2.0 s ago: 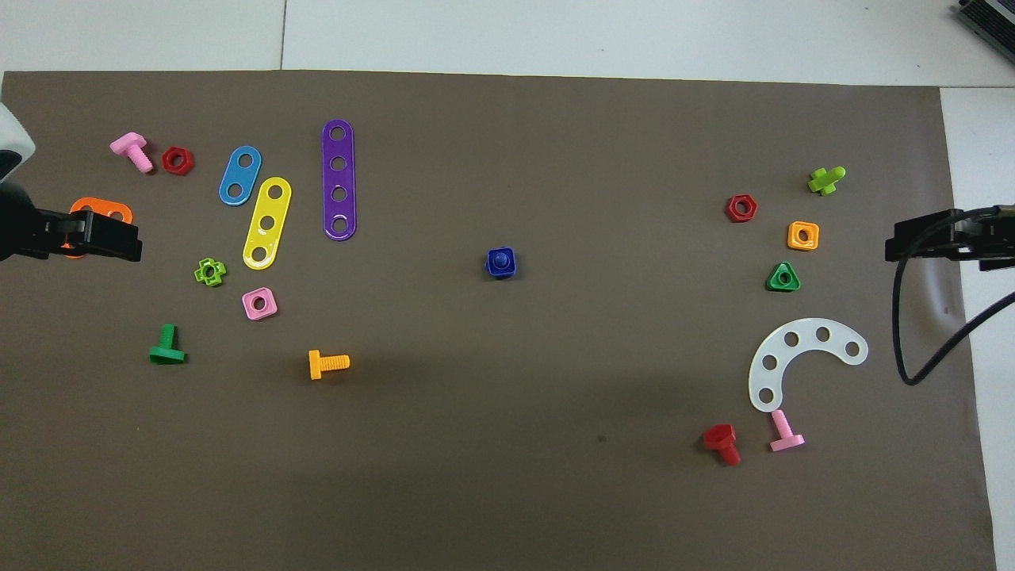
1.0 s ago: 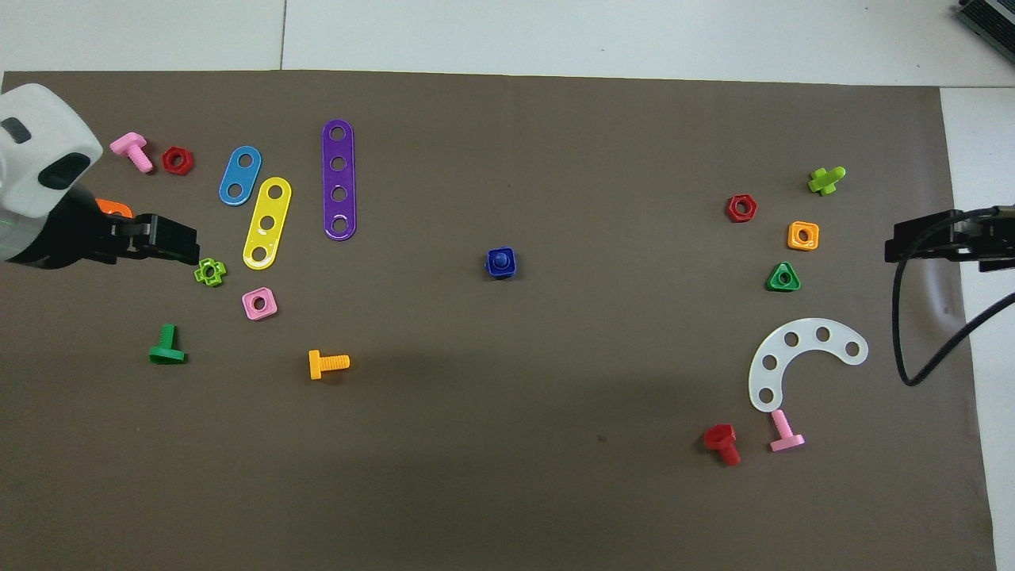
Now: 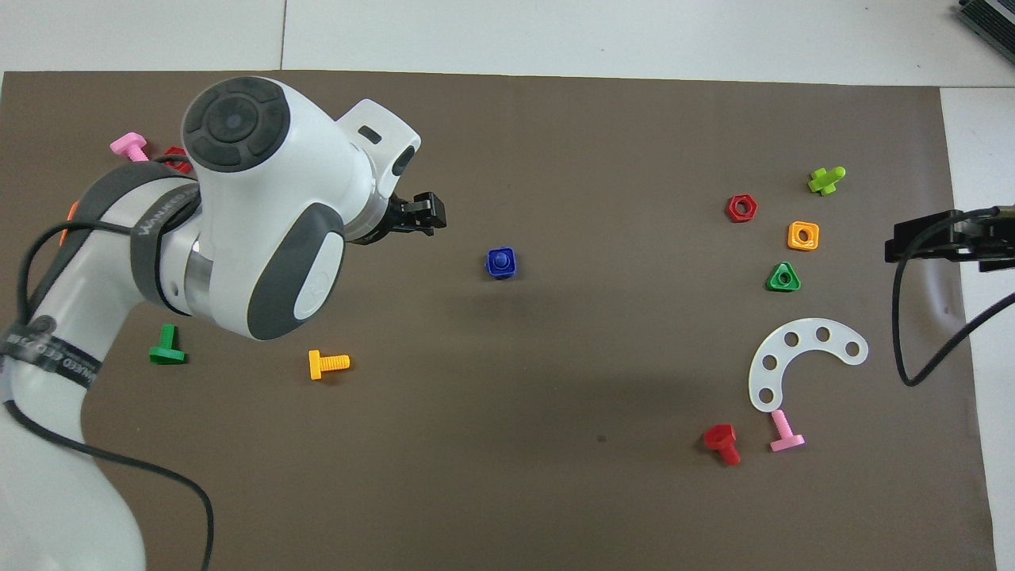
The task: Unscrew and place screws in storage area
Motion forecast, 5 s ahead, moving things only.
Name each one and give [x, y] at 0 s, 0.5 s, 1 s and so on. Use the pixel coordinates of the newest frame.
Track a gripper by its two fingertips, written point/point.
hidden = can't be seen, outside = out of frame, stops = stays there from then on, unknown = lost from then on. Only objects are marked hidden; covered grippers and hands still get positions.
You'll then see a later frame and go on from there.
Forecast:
blue square nut: [501, 262] [501, 262] [501, 262] hidden hidden hidden hidden hidden hidden [444, 214] [369, 207]
robot's left gripper: [447, 225]/[389, 234] [499, 223]/[446, 230] [511, 228]/[462, 233] [518, 248]/[472, 251] [520, 259]/[477, 261] [516, 261]/[479, 262] [513, 263]/[481, 264] [509, 263]/[481, 264] [505, 252]/[477, 254] [461, 218]/[432, 223] [370, 204]/[341, 204]
robot's right gripper: [983, 258]/[893, 250] [983, 258]/[893, 250] [983, 258]/[893, 250] [983, 258]/[893, 250] [983, 258]/[893, 250] [984, 258]/[894, 250] [984, 258]/[894, 250] [984, 258]/[895, 250] [985, 258]/[895, 250] [984, 261]/[894, 253] [895, 246]/[810, 238]

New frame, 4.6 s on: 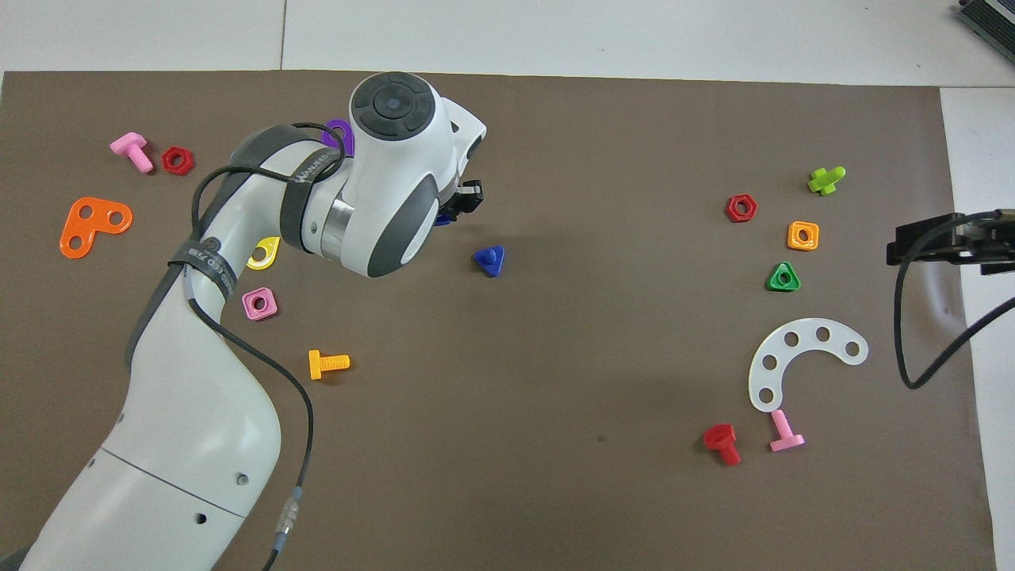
blue square nut: [444, 214] [356, 205] [319, 262] stops
blue triangular-head screw: [490, 260] [490, 260] [490, 260] hidden hidden hidden hidden hidden [587, 220] [683, 249] [732, 271]
robot's left gripper: [450, 213]/[420, 217] [360, 210]/[330, 209] [327, 263]/[296, 258] [316, 243]/[258, 235] [222, 224]/[150, 220] [170, 249]/[89, 248] [157, 259]/[71, 260] stops
robot's right gripper: [984, 261]/[894, 253] [850, 242]/[767, 234] [591, 236]/[526, 230] [525, 241]/[468, 240] [517, 249]/[471, 249] [508, 258]/[479, 258] [504, 257]/[482, 257] [500, 257]/[488, 257] [541, 229]/[530, 228] [708, 233]/[696, 233] [747, 269]/[736, 269]

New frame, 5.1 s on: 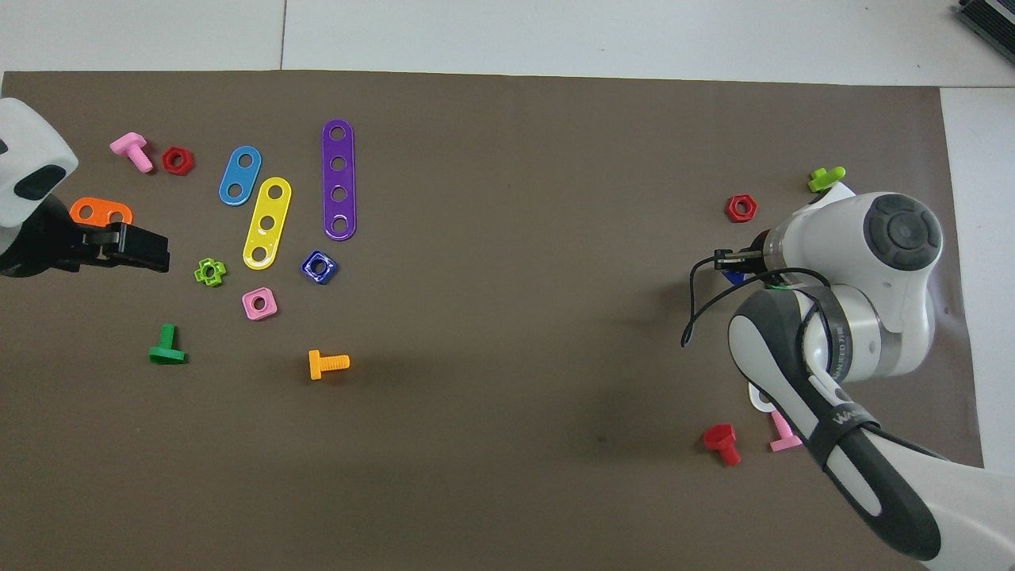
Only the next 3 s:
robot's right gripper: [750, 270]/[739, 271] [763, 264]/[729, 264] [848, 234]/[780, 226] [980, 269]/[892, 254] [1006, 276]/[913, 261] [998, 277]/[906, 264] [995, 278]/[903, 265]

